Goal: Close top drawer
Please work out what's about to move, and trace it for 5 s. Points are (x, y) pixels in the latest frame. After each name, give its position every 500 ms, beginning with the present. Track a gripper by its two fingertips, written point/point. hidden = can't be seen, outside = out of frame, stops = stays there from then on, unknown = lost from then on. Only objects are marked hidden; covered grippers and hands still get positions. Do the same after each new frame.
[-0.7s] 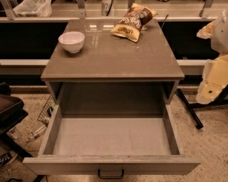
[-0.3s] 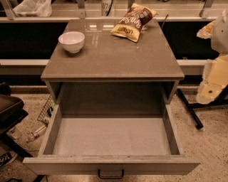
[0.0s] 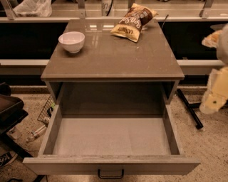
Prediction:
gray drawer with black handle: (112, 132) (112, 132) (112, 132) (112, 132) (112, 132) (112, 132) (112, 131) (112, 129) (112, 124) (112, 117) (112, 110)
robot gripper with yellow fingers: (203, 43)/(206, 111) (217, 88)/(213, 132) outside outside outside outside outside (160, 166)/(160, 170) (151, 160)/(151, 164) (138, 150)/(138, 153) (129, 139)/(129, 142)

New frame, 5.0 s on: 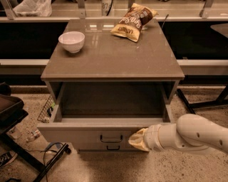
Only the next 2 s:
gray drawer with black handle: (112, 110) (112, 106) (112, 103) (112, 99) (113, 95)
robot gripper with yellow fingers: (129, 139)/(129, 142) (128, 133)/(128, 136) (131, 126)/(130, 129) (135, 119)/(134, 122) (139, 112)/(138, 115)

